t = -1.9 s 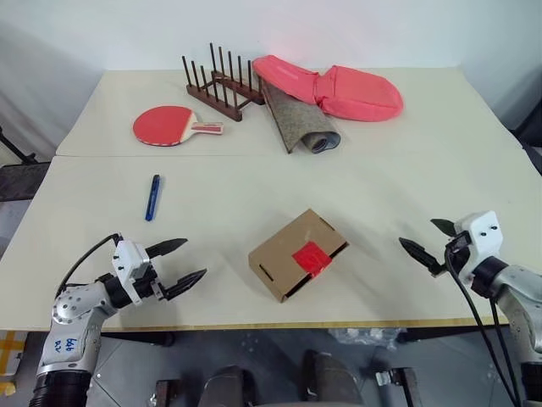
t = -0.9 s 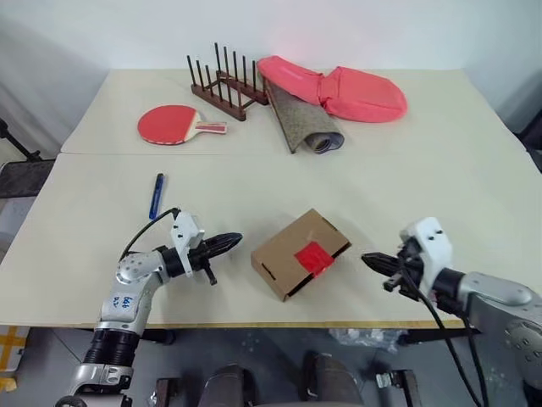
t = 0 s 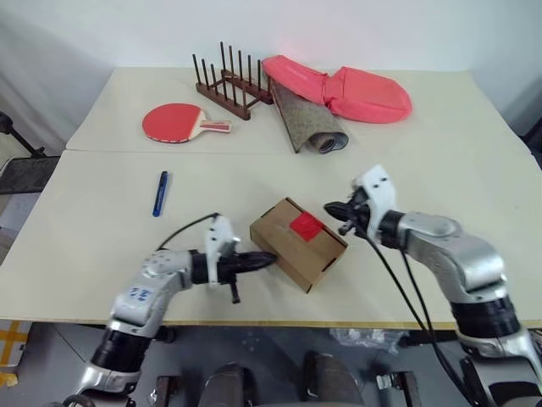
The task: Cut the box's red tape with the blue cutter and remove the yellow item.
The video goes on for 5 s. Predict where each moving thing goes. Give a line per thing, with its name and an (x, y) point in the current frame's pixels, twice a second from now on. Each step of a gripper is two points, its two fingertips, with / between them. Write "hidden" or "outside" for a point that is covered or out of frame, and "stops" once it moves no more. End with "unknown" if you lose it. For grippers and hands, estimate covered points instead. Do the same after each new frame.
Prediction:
left gripper: (277, 256)/(277, 259) (240, 210)/(240, 213) (261, 221)/(261, 224) (228, 183)/(241, 197) (181, 169)/(210, 175) (151, 186)/(186, 187) (151, 198)/(172, 200) (155, 195)/(162, 197) (153, 196)/(165, 199) (148, 194)/(173, 199) (150, 195)/(168, 200)
right gripper: (324, 205)/(324, 208) (351, 262)/(351, 265) (332, 273)/(332, 276) (378, 222)/(364, 239) (378, 186)/(359, 213) (363, 177)/(346, 209) stops

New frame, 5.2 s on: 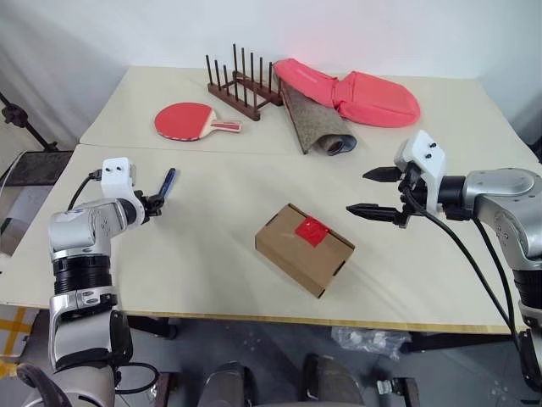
cardboard box with red tape: (305, 250) (299, 250) (292, 249) (291, 248) (289, 247) (287, 246) (287, 246) (287, 246) (283, 245) stops
blue cutter: (164, 189) (168, 207) (176, 230) (195, 262) (201, 281) (206, 299) (207, 302) (208, 305) (205, 307) stops
left gripper: (152, 198)/(163, 201) (160, 218)/(165, 221) (169, 242)/(170, 244) (184, 269)/(184, 272) (188, 282)/(187, 287) (191, 296)/(190, 302) (189, 299)/(188, 306) (188, 303)/(186, 310) (185, 305)/(184, 313) stops
right gripper: (362, 176)/(346, 208) (353, 172)/(337, 207) (341, 168)/(327, 205) (301, 198)/(298, 233) (276, 234)/(285, 263) (251, 270)/(273, 293) (238, 281)/(256, 305) (229, 293)/(246, 317) (227, 298)/(239, 315) (228, 302)/(235, 314) (228, 303)/(234, 312)

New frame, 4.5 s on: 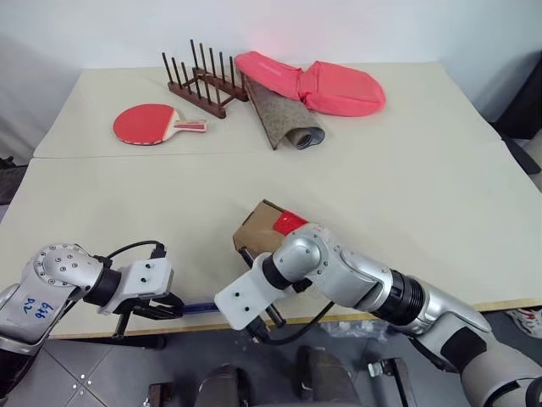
cardboard box with red tape: (282, 244) (282, 242) (282, 241) (281, 240) (279, 239) (280, 240) (282, 241) (286, 234) stops
blue cutter: (204, 308) (205, 308) (205, 308) (204, 308) (202, 308) hidden (218, 255) (229, 220) (234, 205) (239, 190) (238, 190)
left gripper: (184, 306)/(183, 314) (185, 307)/(184, 314) (185, 307)/(185, 315) (184, 307)/(184, 315) (184, 307)/(182, 315) (190, 293)/(189, 301) (202, 257)/(204, 265) (199, 216)/(205, 226) (183, 193)/(195, 206) (168, 170)/(185, 186) (202, 174)/(220, 198)
right gripper: (228, 302)/(235, 314) (228, 303)/(234, 312) (228, 304)/(232, 311) (222, 305)/(226, 312) (208, 305)/(213, 313) (219, 286)/(224, 302) (264, 238)/(266, 267) (264, 199)/(258, 230) (277, 175)/(262, 199) (290, 150)/(267, 168) (299, 153)/(274, 169)

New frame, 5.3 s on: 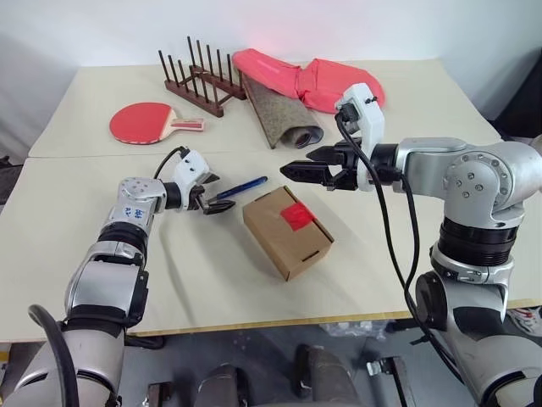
blue cutter: (237, 190) (238, 190) (239, 191) (229, 184) (221, 173) (227, 187) (206, 242) (218, 281) (227, 274) (236, 268) (237, 267)
left gripper: (220, 178)/(236, 203) (229, 187)/(236, 201) (230, 193)/(232, 198) (222, 186)/(224, 191) (221, 173)/(223, 178) (226, 187)/(228, 191) (202, 241)/(203, 247) (206, 272)/(207, 281) (207, 248)/(212, 269) (209, 223)/(217, 258) (219, 218)/(228, 255)
right gripper: (306, 155)/(279, 170) (309, 155)/(282, 170) (309, 156)/(282, 171) (304, 155)/(281, 168) (278, 144)/(271, 151) (271, 140)/(266, 146) (287, 149)/(281, 154) (298, 173)/(292, 178) (299, 172)/(293, 177) (300, 171)/(294, 176) (304, 171)/(298, 176)

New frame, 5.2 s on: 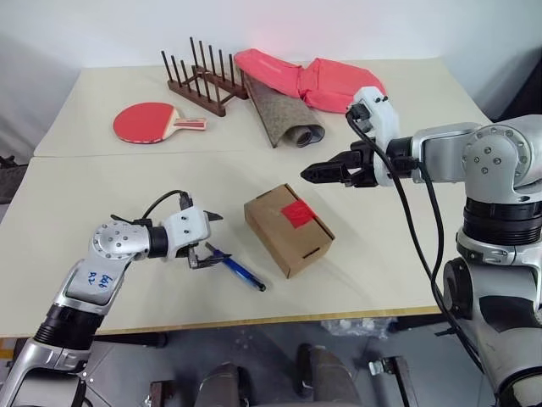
left gripper: (224, 218)/(232, 255) (212, 239)/(219, 276) (212, 239)/(227, 272) (217, 238)/(238, 266) (206, 235)/(228, 262) (196, 232)/(218, 259) (197, 223)/(222, 251) (205, 237)/(224, 271) (204, 230)/(225, 261) (205, 214)/(229, 241) (207, 221)/(228, 250)
right gripper: (306, 170)/(300, 176) (309, 172)/(303, 177) (315, 176)/(306, 196) (318, 186)/(310, 226) (318, 183)/(310, 224) (318, 180)/(309, 221) stops

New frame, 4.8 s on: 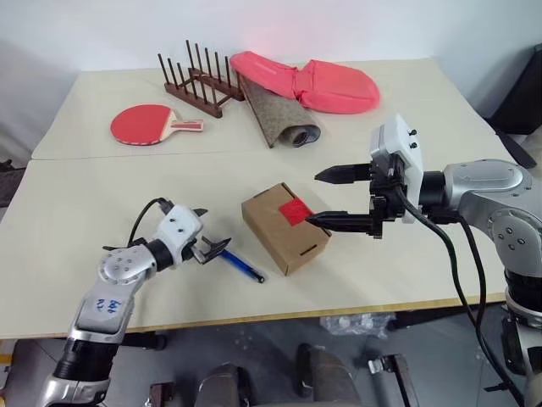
cardboard box with red tape: (286, 229) (290, 228) (291, 228) (290, 228) (293, 228) (295, 227) (302, 224) (307, 224) stops
blue cutter: (235, 260) (236, 259) (248, 249) (248, 249) (250, 249) (253, 247) (266, 243) (272, 242) stops
left gripper: (208, 210)/(231, 238) (204, 237)/(224, 268) (222, 175)/(245, 206) (205, 193)/(224, 224) (227, 204)/(236, 241) (246, 201)/(247, 239) (265, 185)/(269, 224) (258, 200)/(254, 238) (264, 208)/(257, 245) (275, 213)/(265, 245) (274, 221)/(269, 239)
right gripper: (314, 178)/(305, 220) (317, 176)/(308, 218) (318, 174)/(307, 215) (318, 173)/(307, 214) (319, 173)/(308, 213) (321, 176)/(310, 216) (322, 175)/(311, 216) (322, 175)/(311, 215) (330, 183)/(316, 223) (337, 193)/(321, 234) (340, 196)/(321, 236)

